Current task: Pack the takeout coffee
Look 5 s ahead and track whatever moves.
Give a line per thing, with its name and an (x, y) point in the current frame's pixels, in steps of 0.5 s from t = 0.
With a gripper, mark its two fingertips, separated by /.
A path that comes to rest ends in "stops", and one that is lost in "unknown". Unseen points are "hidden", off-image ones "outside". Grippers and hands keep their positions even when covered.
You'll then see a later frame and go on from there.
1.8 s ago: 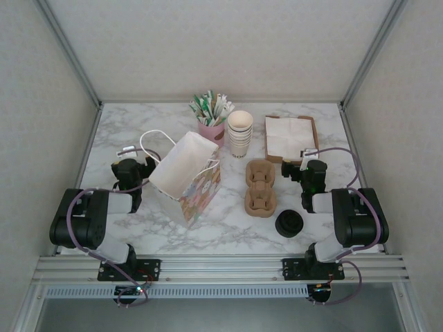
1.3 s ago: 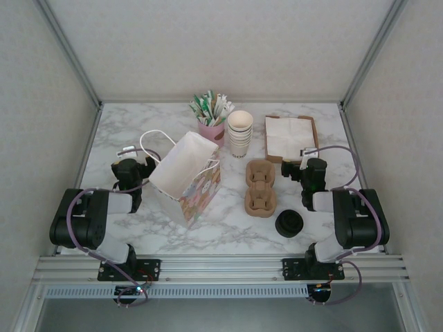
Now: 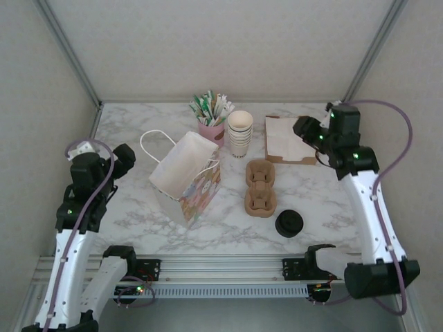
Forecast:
paper coffee cup: (239, 125) (239, 125) (239, 125) (239, 125) (239, 125) (241, 119) (245, 109) (249, 99) (259, 137) (246, 174) (232, 196)
robot's right gripper: (298, 125)/(307, 131) (263, 128)/(269, 131) (252, 124)/(258, 126) (251, 123)/(256, 125) (249, 121)/(253, 123) (251, 121)/(253, 122) (252, 117)/(252, 117) (260, 99)/(260, 99) (280, 134)/(280, 134) (263, 172)/(263, 172) (239, 193)/(239, 193)

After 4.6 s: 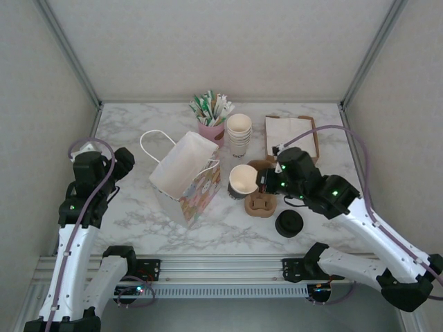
paper coffee cup: (242, 181) (229, 199) (221, 211) (221, 214) (224, 213) stops
robot's right gripper: (258, 177)/(258, 177) (236, 195)/(236, 195) (235, 205)/(235, 205) (233, 206)/(233, 206) (234, 205)/(237, 205) (239, 203)/(247, 202) (273, 194)/(300, 201) (288, 212)/(310, 225) (284, 213)/(304, 227) stops

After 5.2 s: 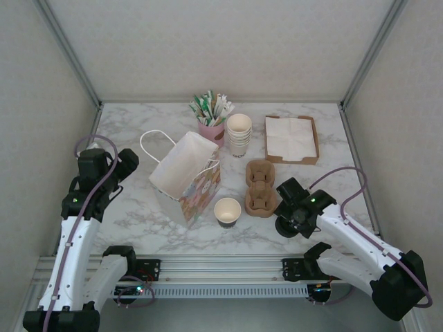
black cup lid: (289, 222) (289, 222) (289, 222) (290, 221) (291, 221) (287, 217) (277, 207) (267, 197) (239, 204) (229, 207) (227, 209)
robot's right gripper: (283, 214)/(301, 228) (283, 214)/(301, 228) (284, 215)/(299, 227) (287, 213)/(302, 225) (286, 214)/(303, 226) (286, 214)/(302, 226) (284, 201)/(302, 211) (260, 196)/(279, 198) (230, 206)/(249, 200) (223, 209)/(243, 203) (221, 210)/(240, 204)

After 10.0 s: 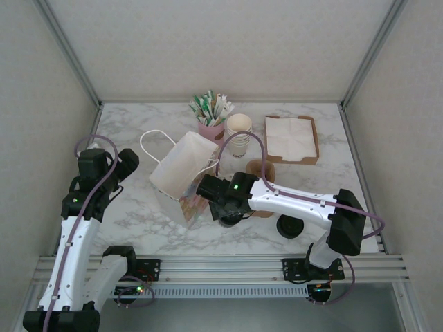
robot's right gripper: (220, 210)/(241, 205) (218, 210)/(241, 204) (221, 202)/(245, 207) (223, 199)/(245, 212) (232, 203)/(257, 189) (242, 222)/(242, 195) (231, 221)/(224, 195) (231, 221)/(222, 198) stops

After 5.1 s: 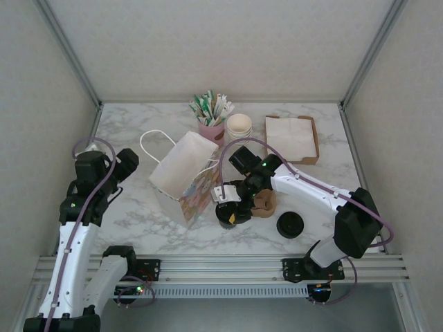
robot's right gripper: (231, 220)/(224, 200) (231, 219)/(225, 201) (230, 220)/(226, 200) (231, 222)/(228, 196) (227, 199)/(236, 172) (255, 171)/(282, 165) (257, 184)/(273, 184) (255, 180)/(270, 180) (255, 184)/(267, 184) stops

